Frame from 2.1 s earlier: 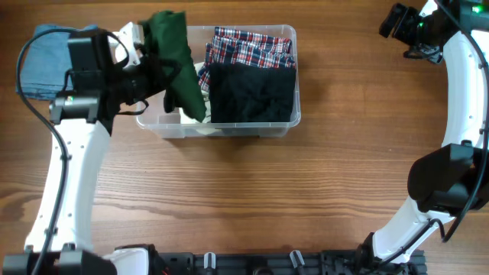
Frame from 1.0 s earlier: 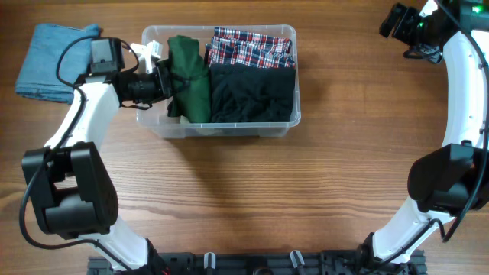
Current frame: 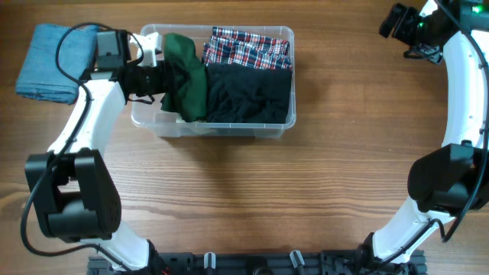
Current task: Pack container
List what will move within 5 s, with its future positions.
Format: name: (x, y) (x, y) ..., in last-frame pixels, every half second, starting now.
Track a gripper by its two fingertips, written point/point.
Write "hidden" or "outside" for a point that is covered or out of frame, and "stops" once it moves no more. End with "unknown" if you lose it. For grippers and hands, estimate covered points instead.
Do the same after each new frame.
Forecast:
green folded garment: (183, 77) (180, 79) (176, 83) stops
robot's left gripper: (178, 77)/(191, 75) (162, 70)/(178, 69) (184, 72)/(195, 74) (168, 83)/(176, 85) (164, 90)/(174, 91) (152, 65)/(178, 68) (127, 51)/(168, 52) (58, 55)/(101, 43) (61, 70)/(99, 62) (54, 69)/(92, 70) (60, 71)/(95, 77)

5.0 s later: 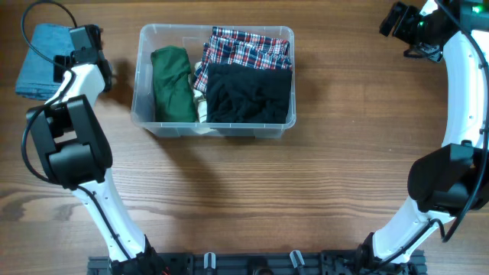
green folded garment: (173, 85) (173, 85) (173, 85) (185, 84) stops
folded blue jeans: (57, 63) (52, 61) (49, 60) (49, 60) (49, 60) (44, 59) (38, 58) (36, 63) (48, 57) (70, 38) (71, 33)
clear plastic bin: (214, 80) (214, 80) (214, 80) (226, 80) stops
robot's left gripper: (60, 71)/(95, 77) (52, 60)/(85, 69) (52, 58)/(82, 66) (84, 44)/(111, 60) (73, 44)/(102, 61) (45, 55)/(77, 70) (64, 67)/(66, 68) (56, 67)/(57, 68) (66, 57)/(67, 58) (70, 29)/(70, 29) (74, 23)/(74, 23)

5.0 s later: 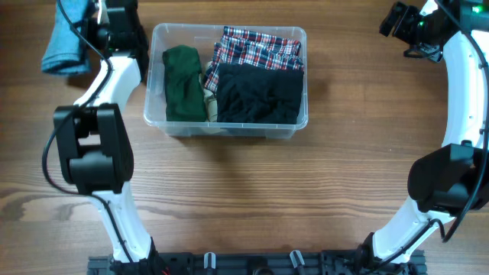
folded blue jeans: (71, 33) (109, 23) (140, 20) (161, 20) (204, 36) (218, 51) (209, 60) (192, 67) (182, 68) (183, 68) (189, 69)
robot's left gripper: (74, 23)/(74, 23) (105, 17)/(106, 17) (129, 12)/(130, 12) (149, 5)/(150, 5) (194, 26)/(194, 26) (208, 44)/(208, 44) (194, 56)/(195, 56) (170, 68)/(171, 68) (158, 74)/(168, 68) (158, 70)/(163, 66) (178, 71)/(187, 68)

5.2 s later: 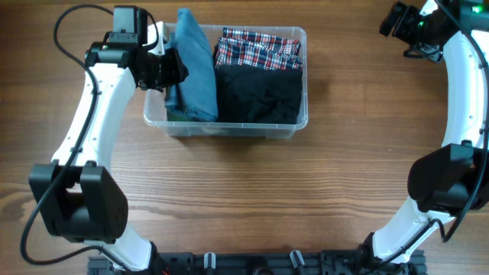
folded blue jeans: (192, 69) (197, 65) (215, 55) (221, 61) (217, 65) (207, 70) (199, 74) stops
robot's left gripper: (180, 75)/(188, 72) (197, 63)/(198, 63) (210, 46)/(210, 45) (209, 55)/(210, 55) (199, 67)/(200, 66) (183, 79)/(185, 78) (170, 82)/(182, 77) (170, 80)/(181, 75) (165, 60)/(178, 57) (196, 52)/(199, 52) (206, 44)/(206, 44)

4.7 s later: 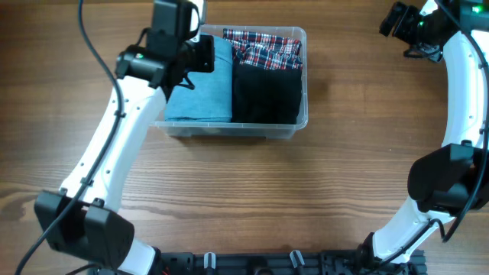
robot's left gripper: (203, 46)/(203, 46) (207, 45)/(207, 45) (207, 54)/(207, 54) (203, 57)/(203, 57) (197, 57)/(197, 57) (208, 62)/(208, 62) (225, 78)/(225, 78) (225, 78)/(225, 78) (191, 73)/(205, 75) (161, 72)/(205, 75) (148, 90)/(195, 94)

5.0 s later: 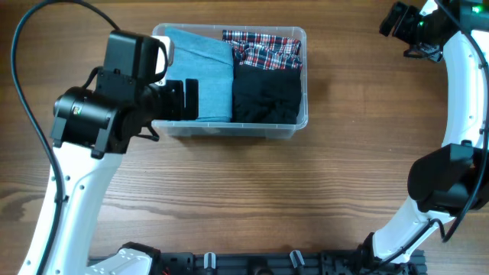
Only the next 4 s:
robot's left gripper: (148, 90)/(195, 94) (128, 89)/(176, 89) (94, 75)/(148, 75) (108, 107)/(158, 115) (129, 126)/(173, 137) (130, 133)/(173, 142) (132, 144)/(172, 147) stops

